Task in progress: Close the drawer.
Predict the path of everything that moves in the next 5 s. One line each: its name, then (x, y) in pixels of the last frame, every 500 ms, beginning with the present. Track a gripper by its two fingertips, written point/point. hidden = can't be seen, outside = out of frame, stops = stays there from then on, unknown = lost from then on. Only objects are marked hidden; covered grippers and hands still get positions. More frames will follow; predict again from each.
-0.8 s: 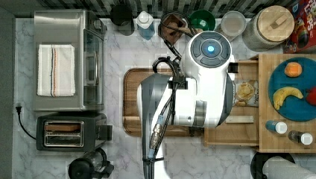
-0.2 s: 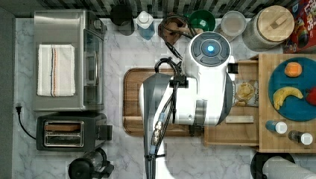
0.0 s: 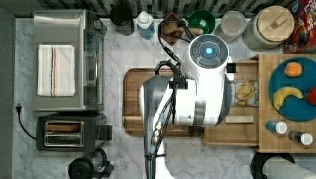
wooden drawer with black handle: (232, 102) (232, 102) (232, 102) (232, 102) (233, 102) (235, 102) (237, 102) (242, 102) (254, 102) (275, 102) (285, 102)
bag of potato chips: (238, 93) (238, 93) (238, 93) (238, 93) (240, 93) (241, 93) (243, 93) (248, 93) (259, 93) hidden hidden
pale wooden block: (239, 119) (239, 119) (239, 119) (239, 119) (241, 119) (242, 119) (243, 119) (248, 119) (259, 119) hidden hidden
gripper: (196, 87)/(187, 80) (198, 88)/(176, 76) (186, 92)/(169, 86) (165, 91)/(160, 90) (162, 90)/(158, 90) (180, 95)/(176, 95) (195, 101)/(191, 101) (199, 95)/(195, 96) (214, 96)/(210, 96) (236, 94)/(232, 95) (245, 93)/(241, 93)

